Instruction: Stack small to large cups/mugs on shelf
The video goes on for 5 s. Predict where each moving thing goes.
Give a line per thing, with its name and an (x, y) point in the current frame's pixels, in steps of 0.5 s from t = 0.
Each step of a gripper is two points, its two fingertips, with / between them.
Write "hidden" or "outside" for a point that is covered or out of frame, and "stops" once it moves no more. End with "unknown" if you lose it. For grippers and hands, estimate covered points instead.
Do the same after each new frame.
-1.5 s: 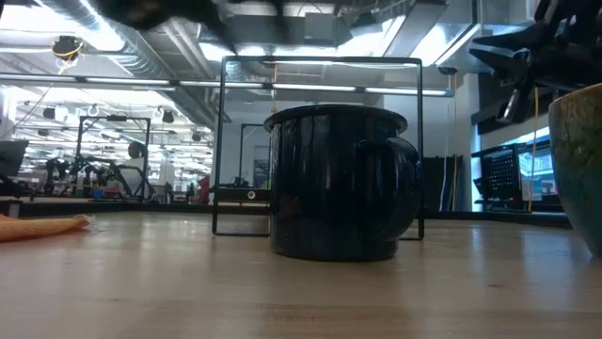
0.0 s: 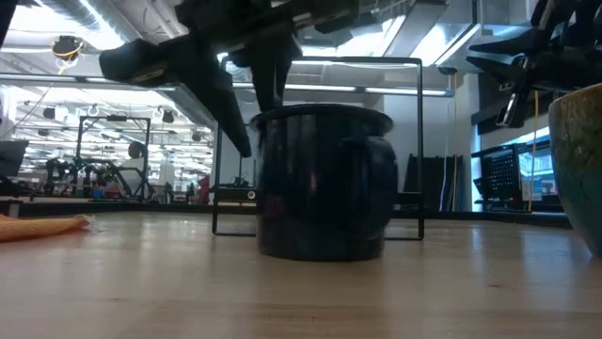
dark blue enamel mug: (324, 183) (203, 142) (83, 102) (139, 154) (158, 169) stops
robot's left gripper: (249, 157)/(272, 151) (226, 147)/(230, 146) (11, 42)/(20, 43) (86, 119)/(97, 119) (86, 81)/(128, 78) (139, 73)/(165, 70) (189, 91)/(209, 87) (213, 35)/(234, 25) outside (110, 38)/(113, 33) (32, 90)/(32, 90)
robot's right gripper: (469, 48)/(467, 56) (470, 48)/(467, 55) (468, 53)/(466, 61) (468, 54)/(466, 61) (470, 52)/(468, 59) (474, 48)/(472, 56) outside outside outside outside outside

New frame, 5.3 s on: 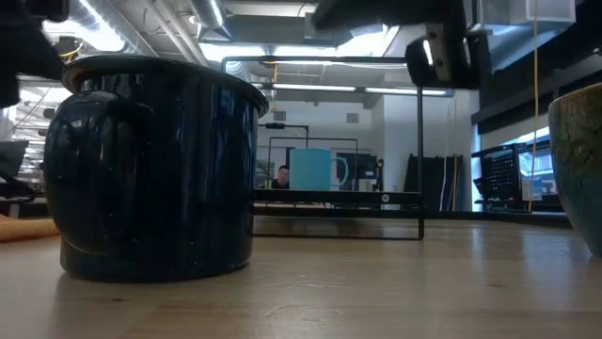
robot's left gripper: (61, 72)/(61, 71) (105, 103)/(105, 103) (143, 101)/(143, 100) (150, 109)/(150, 107) (45, 74)/(45, 71) outside (71, 125)/(71, 123) (118, 135)/(118, 133) (83, 110)/(83, 108) (56, 77)/(55, 74) (81, 134)/(81, 132)
robot's right gripper: (323, 30)/(323, 30) (310, 62)/(310, 62) (300, 89)/(300, 89) (298, 92)/(298, 92) (268, 111)/(268, 111) (254, 110)/(254, 110) (277, 106)/(277, 106) (283, 99)/(283, 99) (271, 101)/(271, 101) (259, 119)/(259, 119) (283, 115)/(283, 115)

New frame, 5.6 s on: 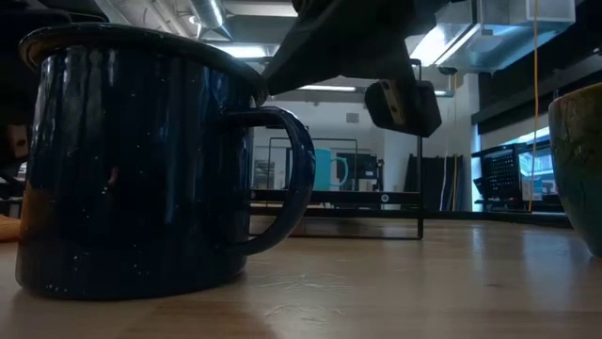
dark blue enamel mug: (153, 163) (153, 163) (146, 160) (143, 159) (136, 158) stops
robot's left gripper: (108, 129)/(108, 127) (114, 108)/(114, 106) (104, 100)/(104, 97) (69, 81)/(69, 78) (58, 72)/(58, 68) outside outside outside outside outside (9, 102)/(9, 99)
robot's right gripper: (273, 86)/(273, 86) (288, 92)/(288, 92) (287, 104)/(287, 104) (273, 108)/(273, 108) (251, 103)/(251, 103) (237, 90)/(237, 90) outside outside outside outside outside

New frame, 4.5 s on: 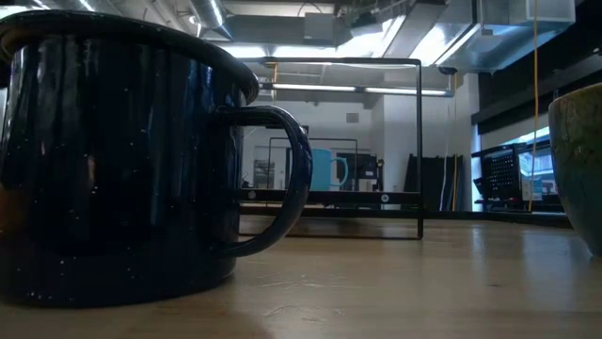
dark blue enamel mug: (136, 158) (136, 158) (136, 158) (136, 158) (139, 150) (145, 129) (150, 108) hidden hidden (295, 39) (317, 93)
robot's left gripper: outside (9, 102)/(9, 99) outside (17, 126)/(17, 122) (48, 128)/(49, 121) (57, 123)/(57, 117) (56, 123)/(56, 117) (56, 123)/(56, 117) (59, 122)/(59, 117) (72, 123)/(72, 118) (111, 140)/(112, 136)
robot's right gripper: outside outside (282, 30)/(320, 81) (244, 80)/(283, 127) (238, 109)/(276, 150) (211, 122)/(251, 165) (239, 145)/(242, 148) (274, 16)/(276, 19) outside (311, 48)/(312, 48) (311, 113)/(312, 114)

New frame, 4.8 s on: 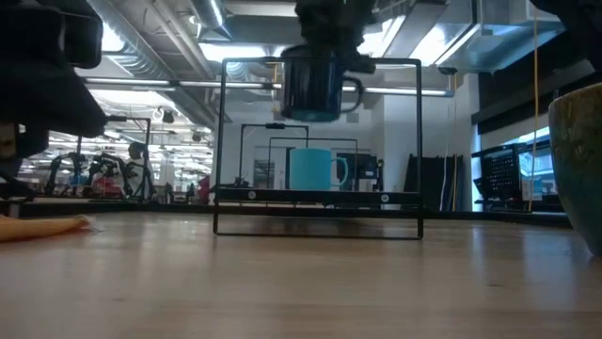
dark blue enamel mug: (317, 84) (316, 108) (316, 132) (317, 149) (318, 151) (320, 155) (321, 158) (318, 163) stops
robot's left gripper: (99, 129)/(100, 124) (145, 148)/(146, 143) (172, 159)/(174, 156) (173, 158)/(175, 154) (169, 161)/(170, 157) (156, 158)/(158, 155) (152, 158)/(153, 154) (135, 155)/(137, 151) stops
robot's right gripper: (320, 88)/(320, 89) (321, 136)/(322, 137) (320, 143)/(321, 144) (321, 148)/(322, 149) (321, 148)/(323, 149) (330, 151)/(332, 151) (325, 149)/(327, 150) (325, 156)/(328, 157) (325, 157)/(333, 159) (327, 157)/(334, 158) (334, 105)/(344, 109)

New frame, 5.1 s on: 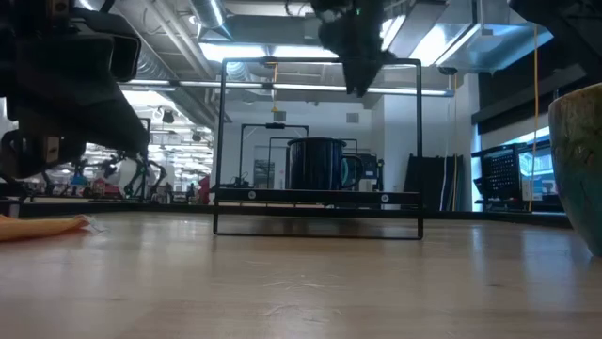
green and brown ceramic mug: (591, 168) (591, 168) (591, 168) (591, 168) (592, 167) (599, 162) (590, 143) (533, 84) (447, 68) (378, 83) (337, 88)
robot's left gripper: (141, 148)/(142, 143) (140, 121)/(141, 116) (126, 107)/(127, 101) (105, 101)/(105, 94) (107, 92)/(107, 86) (108, 92)/(109, 86) (108, 92)/(109, 86) (109, 92)/(110, 86) (110, 92)/(110, 86) (110, 89)/(111, 82) (117, 84)/(118, 78)
robot's right gripper: (348, 95)/(357, 98) outside/(402, 4) outside outside outside outside outside (544, 72)/(548, 74) (445, 62)/(447, 64) (375, 88)/(376, 90) (323, 91)/(323, 93)

